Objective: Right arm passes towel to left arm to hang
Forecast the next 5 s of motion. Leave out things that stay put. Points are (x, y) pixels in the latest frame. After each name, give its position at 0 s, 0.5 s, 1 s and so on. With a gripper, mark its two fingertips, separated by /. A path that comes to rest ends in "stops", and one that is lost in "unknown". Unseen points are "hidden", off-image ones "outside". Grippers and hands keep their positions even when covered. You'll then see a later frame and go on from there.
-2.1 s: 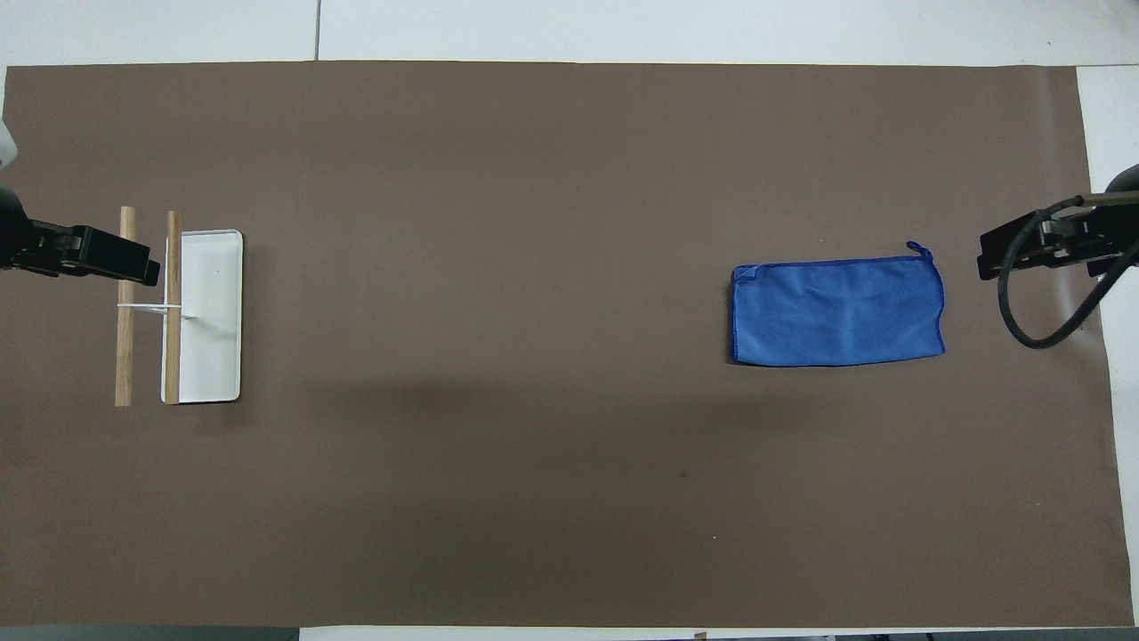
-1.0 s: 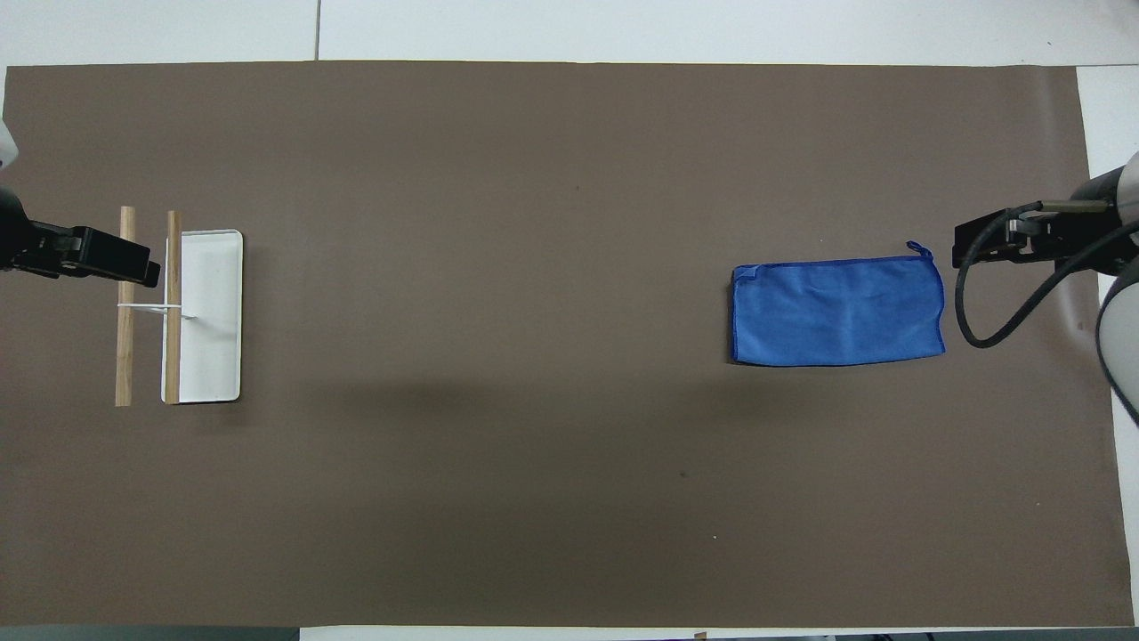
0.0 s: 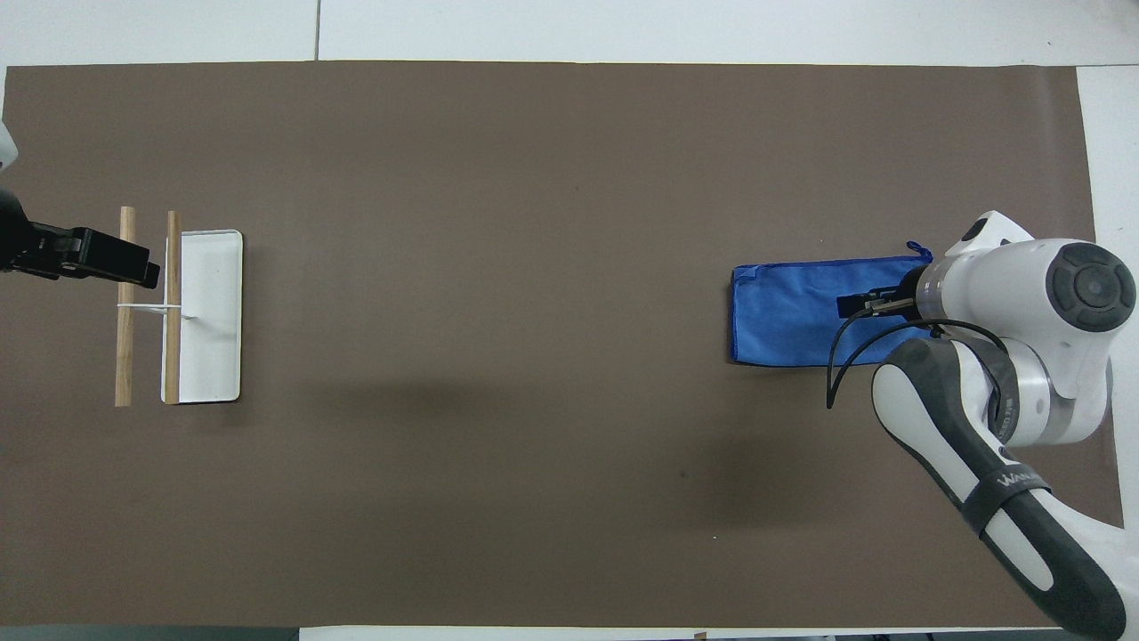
blue towel: (838, 312) (838, 312) (840, 312) (830, 299) (798, 256) (717, 196) (577, 160) (441, 169) (412, 182) (404, 186) (405, 187)
robot's left gripper: (148, 275)/(56, 268) (150, 277)/(58, 270) (150, 277)/(58, 270) (149, 277)/(57, 270) (152, 280)/(60, 273) (148, 270)/(57, 265) (206, 241)/(129, 272) (330, 195)/(297, 274) (363, 169)/(367, 256) (374, 166)/(385, 245) (391, 193)/(394, 208)
robot's right gripper: (909, 295)/(844, 304) (889, 298)/(829, 307) (866, 301)/(841, 305) (844, 298)/(842, 298) (845, 237)/(842, 237) (758, 173)/(756, 171) (561, 131)/(560, 128) (454, 127)/(453, 123) (421, 143)/(420, 140) stops

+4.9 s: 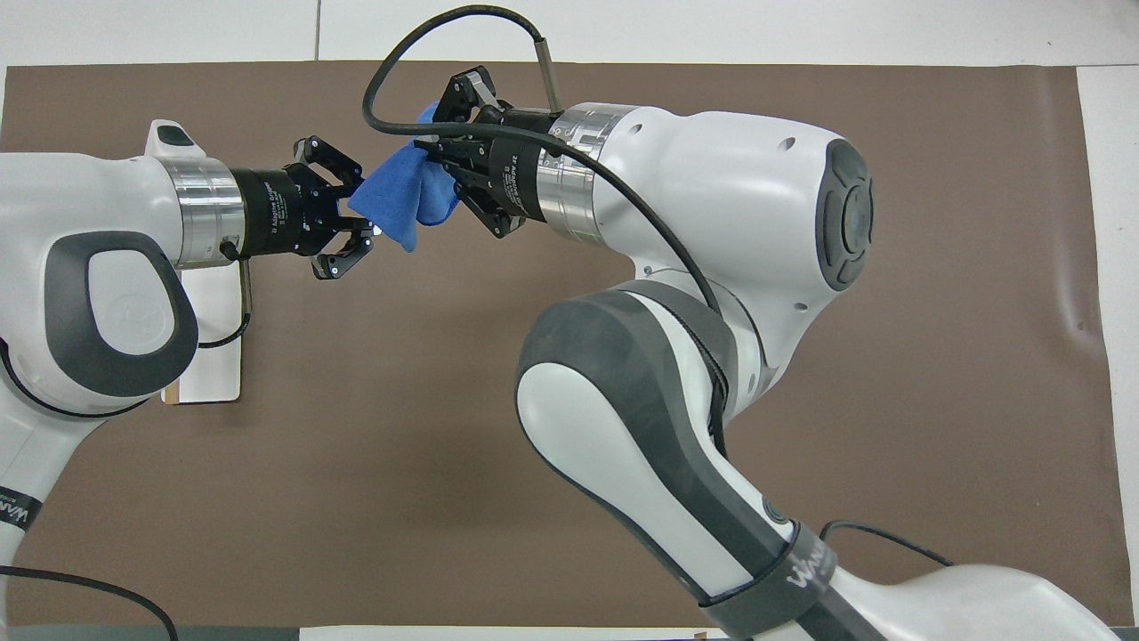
blue towel: (406, 187) (395, 190) (356, 230) (311, 261) (190, 283) (150, 285) (136, 288) (139, 288) (166, 288) stops
robot's left gripper: (391, 189)/(394, 213) (372, 175)/(372, 177) (307, 164)/(307, 166) (228, 204)/(227, 206) (109, 234)/(107, 235) (17, 252)/(16, 254) outside (6, 273)/(1, 281) (39, 191)/(1, 251) (61, 194)/outside (190, 213)/(105, 231)
robot's right gripper: (424, 145)/(423, 141) (426, 148)/(425, 144) (568, 148)/(538, 108) (802, 191)/(733, 170) (934, 237)/(849, 221) (1051, 261)/(952, 247) outside/(1042, 262) (1122, 282)/(1019, 269) (1103, 280)/(1001, 270) stops

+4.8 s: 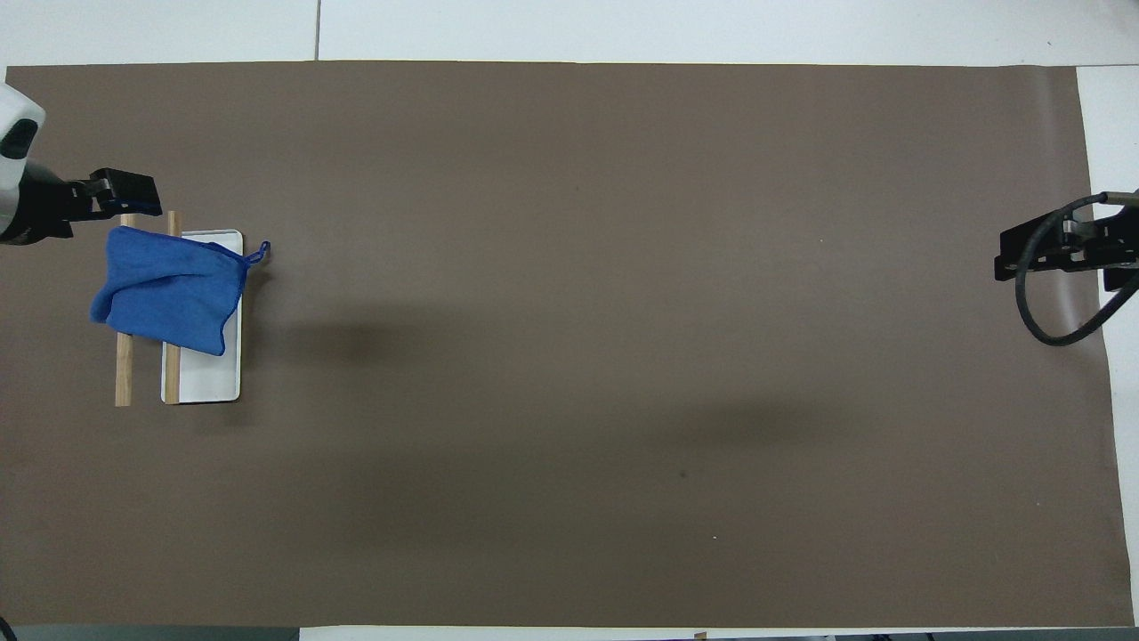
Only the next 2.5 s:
robot's left gripper: (144, 203)/(60, 226) (193, 235)/(103, 252) (141, 257)/(50, 277) (135, 274)/(46, 294) stops

